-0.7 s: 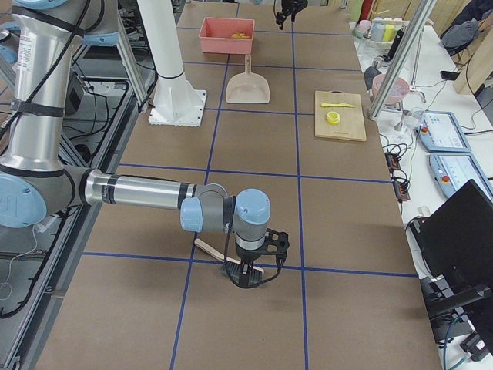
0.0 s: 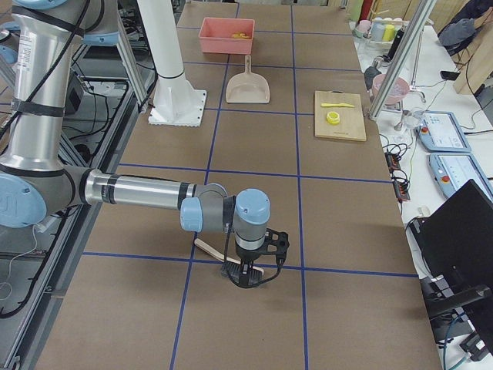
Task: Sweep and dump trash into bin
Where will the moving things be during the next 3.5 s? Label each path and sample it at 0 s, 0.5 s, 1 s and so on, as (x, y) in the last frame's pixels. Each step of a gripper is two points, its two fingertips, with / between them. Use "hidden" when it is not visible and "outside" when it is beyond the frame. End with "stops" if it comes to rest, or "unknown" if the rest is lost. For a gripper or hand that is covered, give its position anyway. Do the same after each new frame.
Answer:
robot's left gripper: outside/(294, 5) outside outside/(275, 1) stops

